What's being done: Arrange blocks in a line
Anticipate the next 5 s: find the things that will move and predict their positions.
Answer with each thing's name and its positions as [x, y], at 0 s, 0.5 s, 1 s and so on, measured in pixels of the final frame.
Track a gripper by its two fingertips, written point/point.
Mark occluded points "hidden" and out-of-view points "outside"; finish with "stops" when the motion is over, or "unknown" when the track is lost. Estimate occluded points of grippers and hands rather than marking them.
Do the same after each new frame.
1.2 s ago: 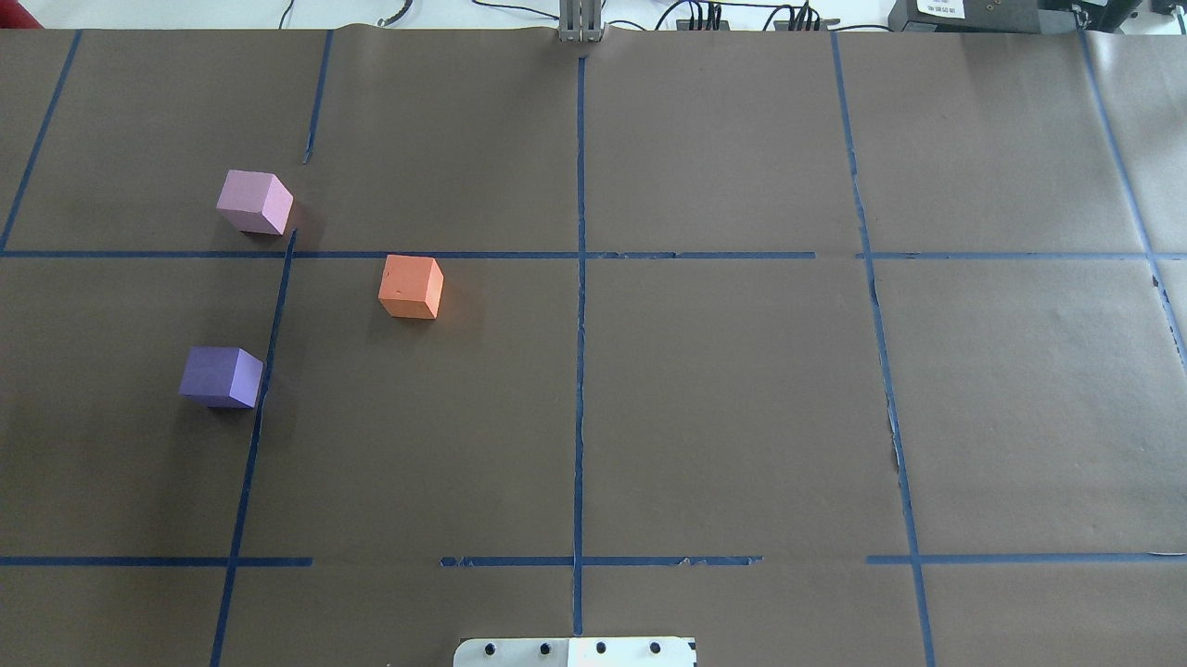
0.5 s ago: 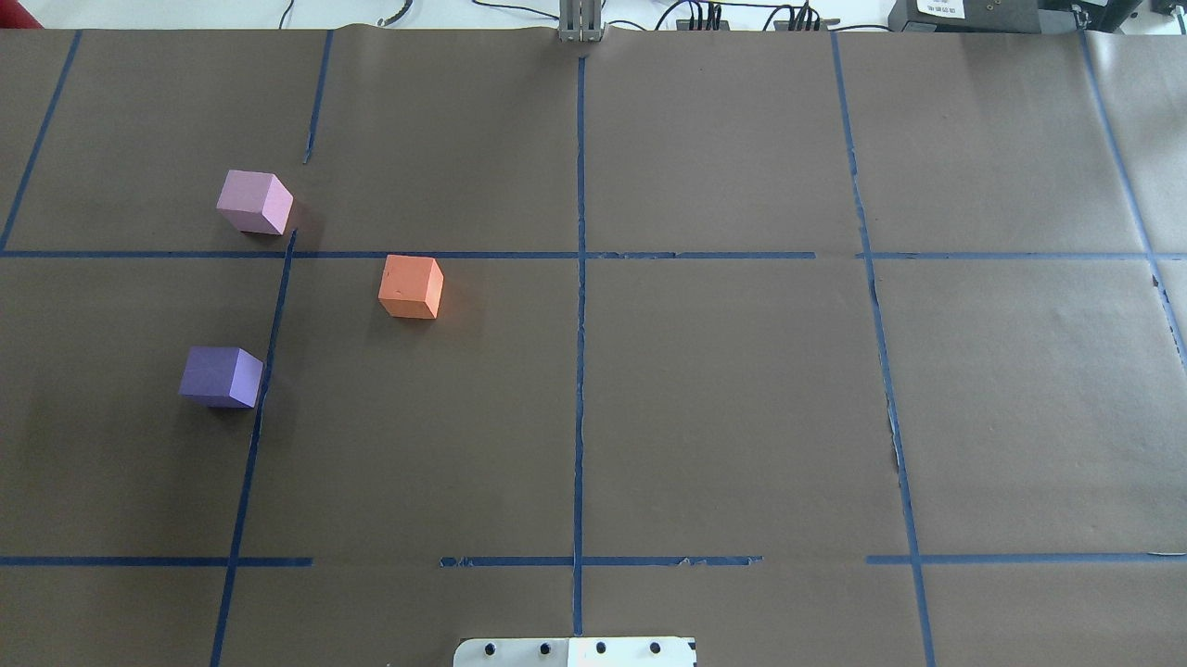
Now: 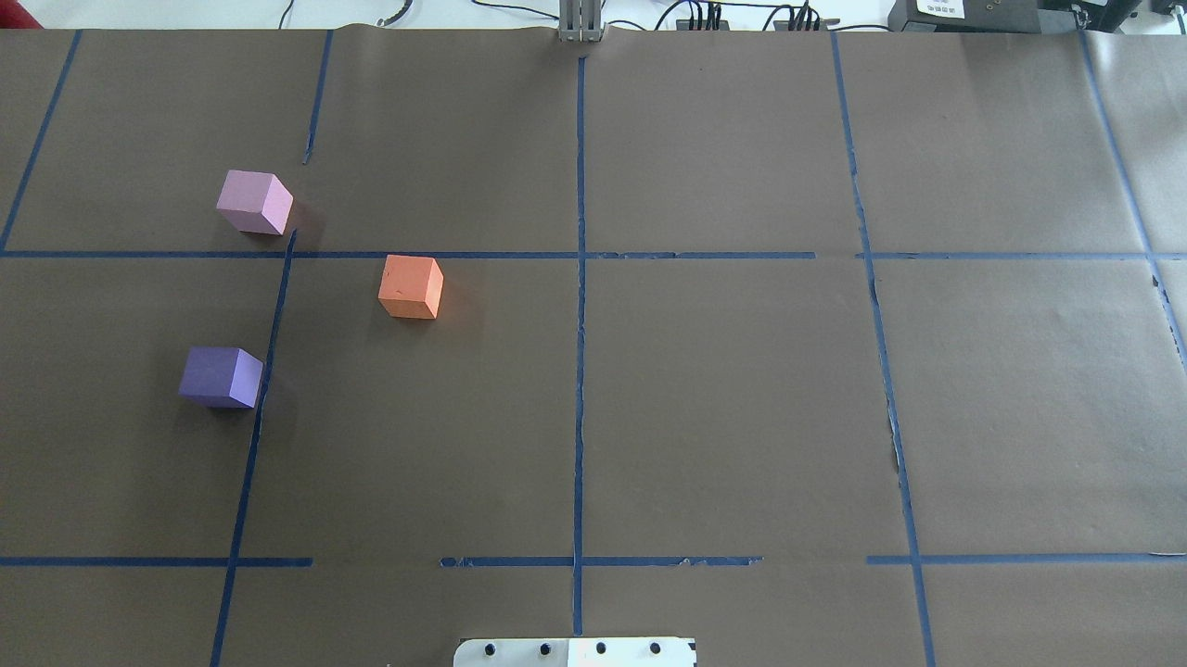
orange block: [410, 287] [410, 287] [410, 287] [410, 287] [402, 281] [395, 275] [331, 271] [255, 275] [234, 281] stops
robot's left gripper: outside [92, 133]/[163, 142] [277, 199]/[345, 203] [353, 244]/[419, 244] [373, 276]/[437, 277] [386, 285]/[431, 285] [322, 271]/[363, 270] [227, 275]/[268, 277] [201, 279]/[260, 282] [138, 213]/[208, 217] outside

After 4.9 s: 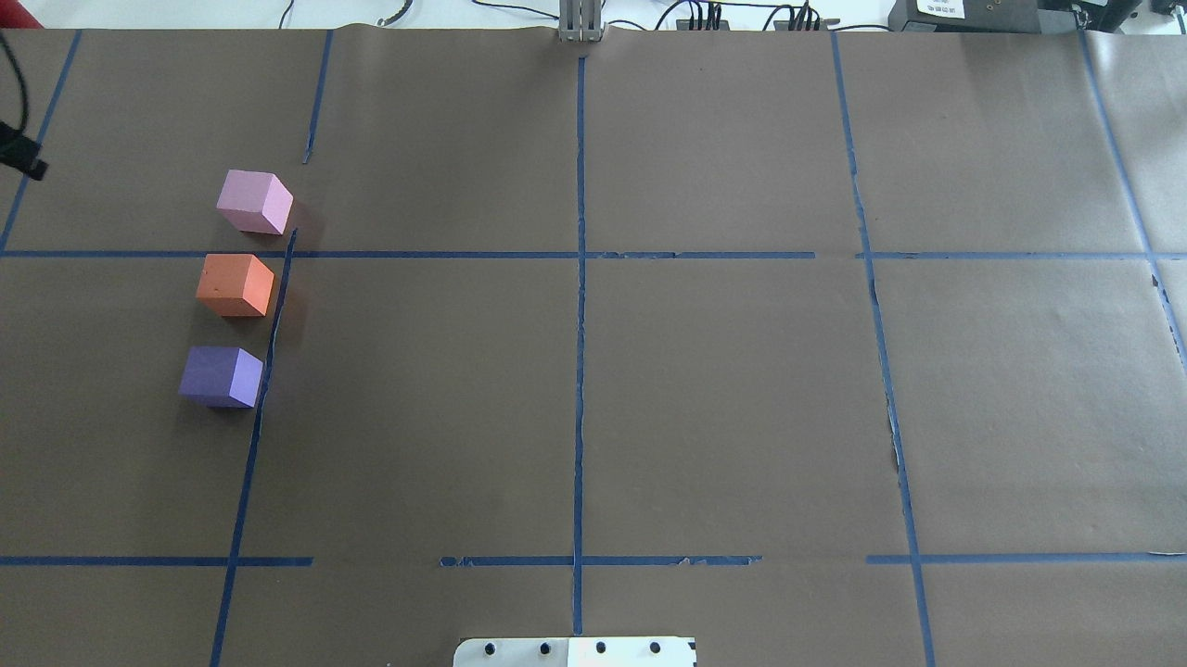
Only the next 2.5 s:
robot's left gripper: outside/[40, 173] outside outside outside outside outside

